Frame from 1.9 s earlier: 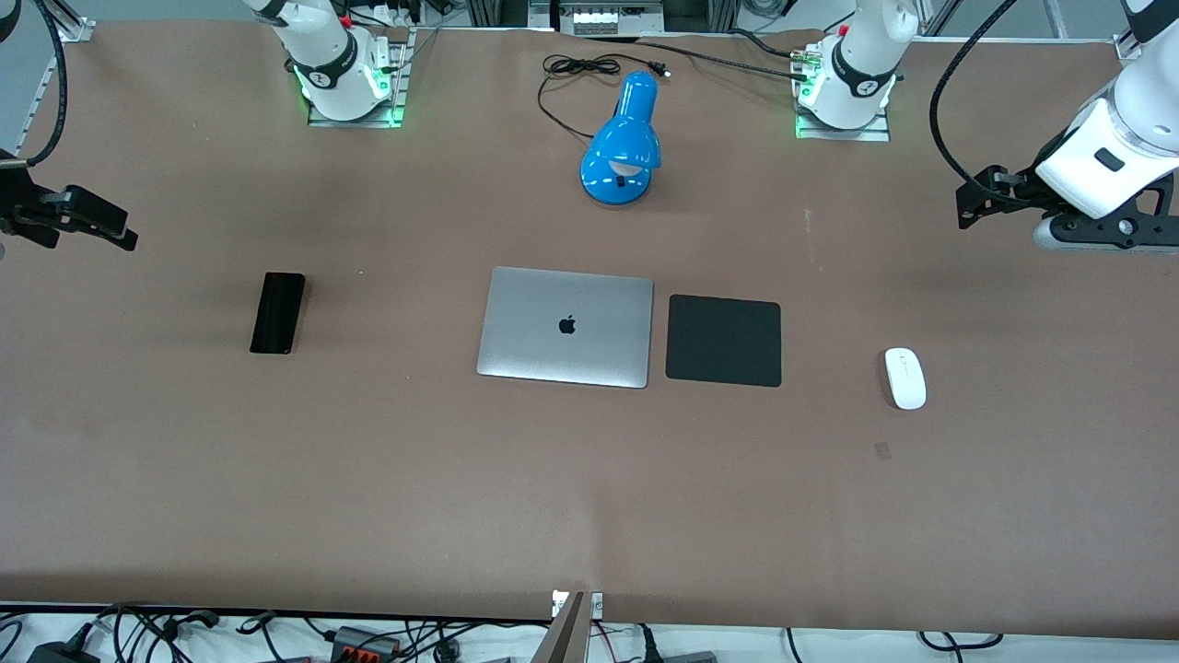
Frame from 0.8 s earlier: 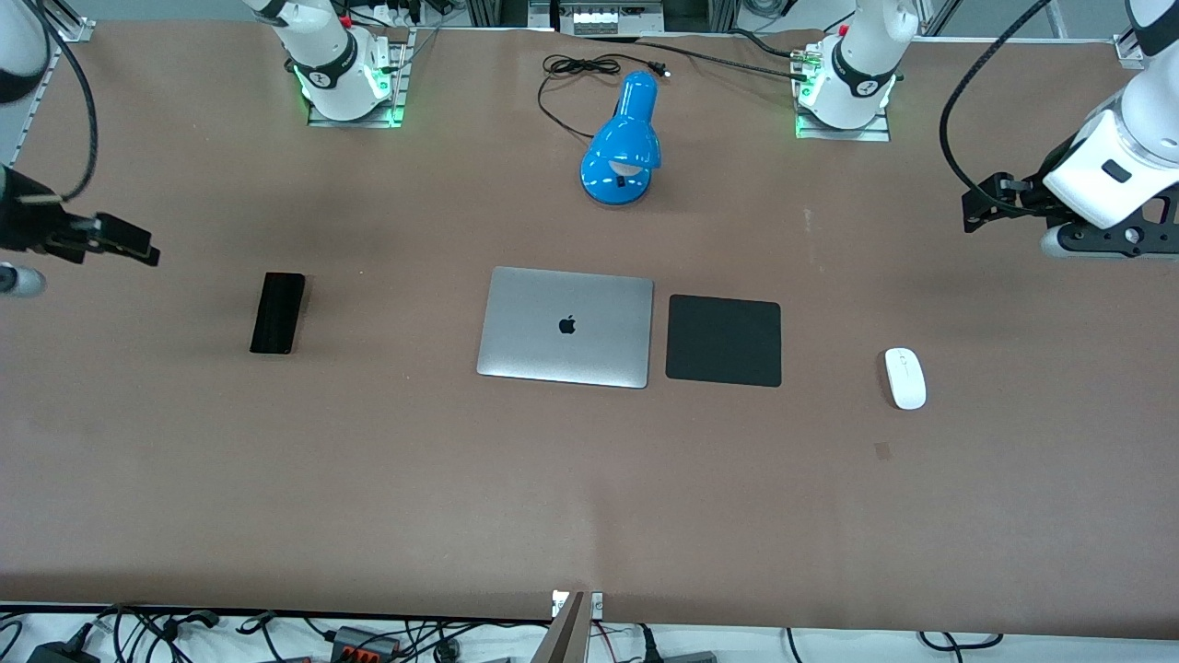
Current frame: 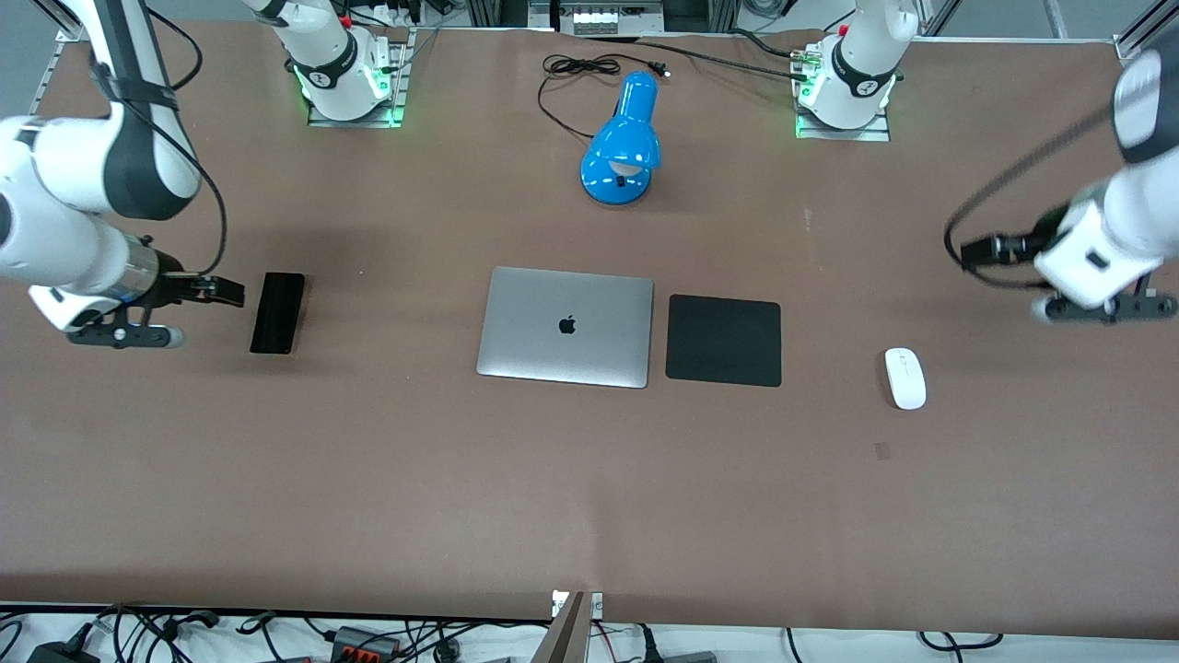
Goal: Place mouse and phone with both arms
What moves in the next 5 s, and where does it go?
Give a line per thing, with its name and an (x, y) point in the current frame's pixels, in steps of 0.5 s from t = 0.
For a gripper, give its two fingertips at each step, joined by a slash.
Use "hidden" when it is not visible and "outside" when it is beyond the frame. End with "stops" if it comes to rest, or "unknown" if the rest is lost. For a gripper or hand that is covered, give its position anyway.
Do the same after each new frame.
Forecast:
black phone: (278, 313) (278, 313) (278, 313) (278, 313) (278, 313) (277, 314) (275, 316) (294, 318) (366, 316) (421, 312) (435, 314)
white mouse: (905, 378) (905, 378) (905, 378) (905, 378) (909, 378) (893, 372) (802, 349) (736, 339) (726, 340) stops
robot's left gripper: (966, 266)/(1034, 264) (923, 367)/(979, 364) (885, 382)/(934, 379) (888, 380)/(936, 376) (892, 388)/(925, 385) (883, 387)/(914, 385) (776, 359)/(809, 361) (714, 350)/(744, 350) (707, 349)/(745, 349) (738, 356)/(791, 353) (870, 361)/(930, 362)
robot's right gripper: (184, 299)/(240, 301) (227, 306)/(277, 309) (243, 308)/(289, 312) (251, 303)/(296, 307) (254, 303)/(298, 307) (259, 305)/(297, 308) (258, 305)/(295, 309) (264, 311)/(304, 312) (355, 305)/(394, 304) (405, 302)/(442, 305) (419, 304)/(455, 308)

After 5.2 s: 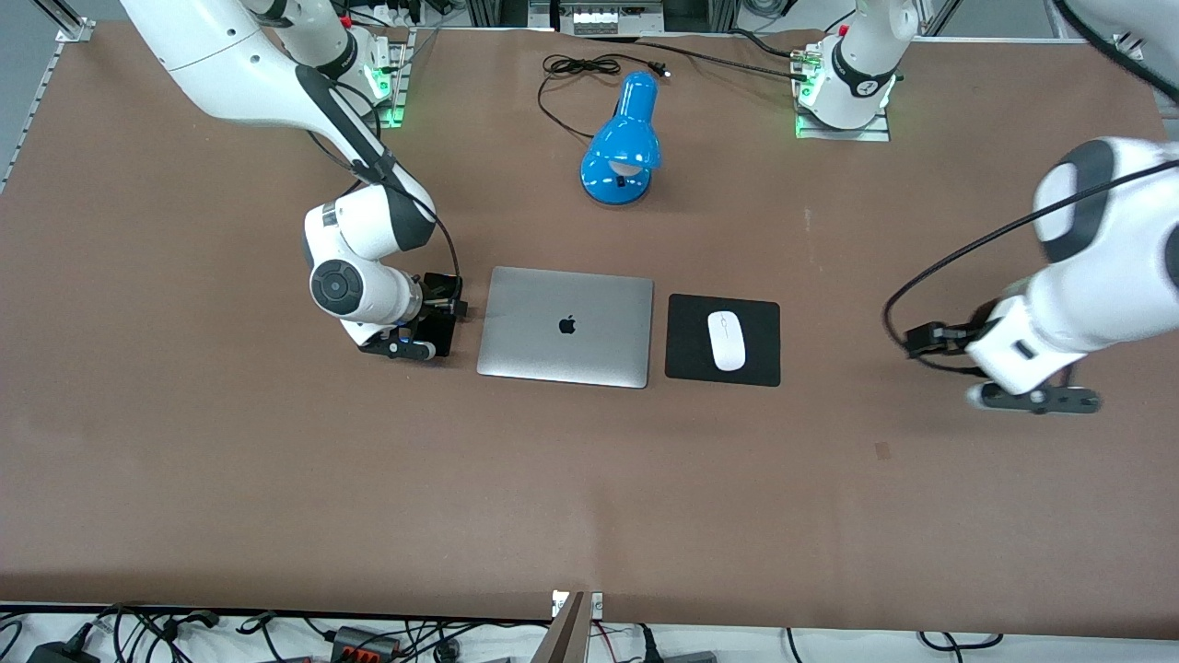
robot's left gripper: (912, 351)/(977, 354) (988, 307)/(1060, 317) (979, 288)/(1048, 299) (986, 264)/(1060, 266) (975, 241)/(1049, 244) stops
robot's right gripper: (415, 305)/(456, 310) (367, 307)/(418, 315) (230, 323)/(291, 328) (92, 324)/(166, 323) (32, 306)/(112, 310) (56, 270)/(132, 274) (59, 261)/(133, 262) (64, 259)/(138, 259) stops

